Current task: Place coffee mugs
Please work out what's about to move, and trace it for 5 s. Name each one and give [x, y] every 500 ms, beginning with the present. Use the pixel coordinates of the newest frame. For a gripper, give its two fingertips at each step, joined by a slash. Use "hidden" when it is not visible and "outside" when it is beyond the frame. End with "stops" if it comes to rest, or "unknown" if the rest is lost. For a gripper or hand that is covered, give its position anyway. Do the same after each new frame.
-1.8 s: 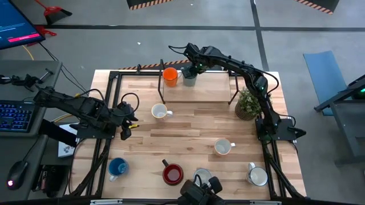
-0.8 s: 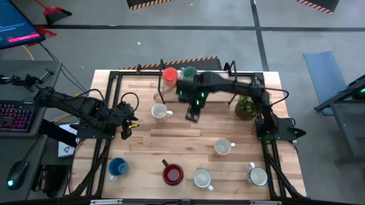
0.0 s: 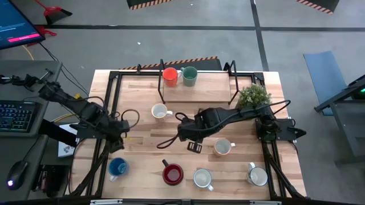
blue mug with white handle: [118, 168] [118, 168] [118, 168] [118, 167] [125, 161] [145, 135] [165, 110] [179, 96] [177, 93] [175, 92] [174, 91]
robot's left gripper: [122, 145]/[123, 149] [116, 154]/[117, 159] [118, 155]/[119, 161] [119, 154]/[120, 159] [126, 153]/[126, 153] [145, 132]/[145, 132] [164, 98]/[164, 98] [178, 88]/[178, 88] [176, 85]/[176, 85] [173, 85]/[173, 85] [172, 83]/[172, 83]
robot's right gripper: [194, 135]/[196, 130] [198, 133]/[199, 129] [199, 133]/[200, 128] [198, 133]/[200, 128] [198, 130]/[200, 126] [199, 117]/[201, 113] [219, 93]/[222, 89] [238, 92]/[242, 88] [232, 100]/[234, 96] [229, 107]/[232, 104] [228, 108]/[231, 105]

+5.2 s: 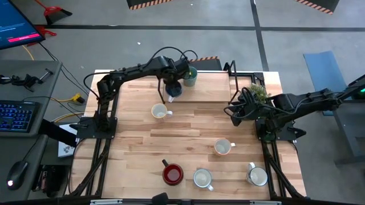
robot's left gripper: [172, 84]/[172, 84] [174, 84]/[174, 84] [176, 86]/[176, 86] [176, 86]/[176, 86] [176, 86]/[176, 86] [176, 86]/[176, 88] [178, 85]/[179, 88] [179, 82]/[180, 86] [179, 79]/[180, 83] [181, 74]/[182, 78] [174, 96]/[175, 100]
robot's right gripper: [228, 107]/[231, 104] [228, 107]/[230, 104] [227, 107]/[230, 104] [227, 107]/[230, 104] [227, 107]/[230, 104] [227, 108]/[230, 105] [227, 109]/[230, 106] [227, 110]/[229, 107] [227, 111]/[229, 108] [227, 111]/[229, 108] [227, 114]/[229, 111]

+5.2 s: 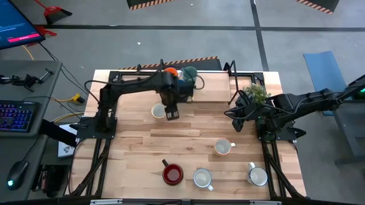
beige mug with white interior: [223, 147] [223, 147] [223, 147] [221, 146] [219, 145] [214, 138] [205, 108] [213, 84] [210, 84] stops
robot's left gripper: [170, 107]/[171, 111] [141, 117]/[141, 122] [139, 125]/[140, 129] [139, 126]/[139, 130] [139, 126]/[139, 130] [140, 125]/[141, 129] [143, 125]/[144, 129] stops
robot's right gripper: [227, 115]/[229, 111] [225, 113]/[228, 110] [225, 127]/[227, 123] [223, 140]/[224, 136] [220, 144]/[221, 140] [213, 137]/[213, 137] [206, 99]/[206, 99] [217, 80]/[217, 80] [212, 83]/[212, 83] [210, 80]/[212, 79] [209, 74]/[212, 72]

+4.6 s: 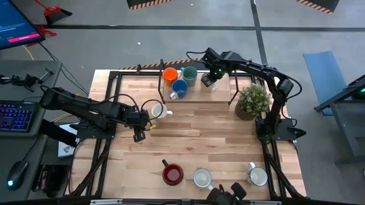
robot's right gripper: [211, 79]/[213, 77] [209, 72]/[212, 70] [215, 84]/[217, 82] [214, 91]/[215, 90] [208, 91]/[209, 90] [209, 89]/[210, 88] [207, 86]/[208, 85] [209, 91]/[210, 90] [215, 89]/[216, 88] [213, 87]/[214, 86] [212, 84]/[213, 83]

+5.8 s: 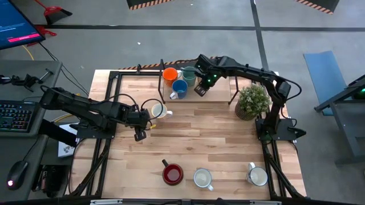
robot's left gripper: [145, 123]/[146, 127] [147, 123]/[148, 127] [147, 123]/[148, 127] [147, 123]/[148, 127] [147, 123]/[148, 127] [147, 123]/[148, 127] [147, 123]/[148, 127] [147, 124]/[148, 127] [153, 115]/[155, 119] [155, 109]/[156, 114] [157, 109]/[159, 115]
robot's right gripper: [201, 89]/[202, 88] [194, 88]/[195, 87] [190, 86]/[191, 85] [186, 89]/[187, 88] [183, 89]/[184, 88] [182, 91]/[183, 90] [182, 95]/[183, 94] [189, 101]/[190, 100] [211, 112]/[211, 110] [231, 123]/[231, 122] [231, 135]/[231, 134]

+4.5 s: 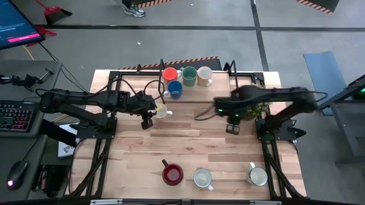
white mug with yellow rim: [160, 112] [160, 112] [160, 112] hidden hidden hidden [168, 110] [187, 97] [198, 91] [197, 91] [193, 89]
robot's left gripper: [155, 109]/[156, 114] [157, 109]/[159, 115] [161, 112]/[161, 119] [162, 115]/[163, 122] [165, 115]/[166, 122] [166, 117]/[166, 120] [170, 124]/[170, 124] [195, 105]/[195, 105] [203, 96]/[204, 96] [200, 97]/[200, 97] [192, 95]/[193, 95]
robot's right gripper: [231, 123]/[231, 122] [231, 135]/[231, 134] [233, 138]/[234, 135] [232, 136]/[233, 134] [233, 136]/[234, 133] [233, 136]/[234, 133] [233, 135]/[234, 132] stops

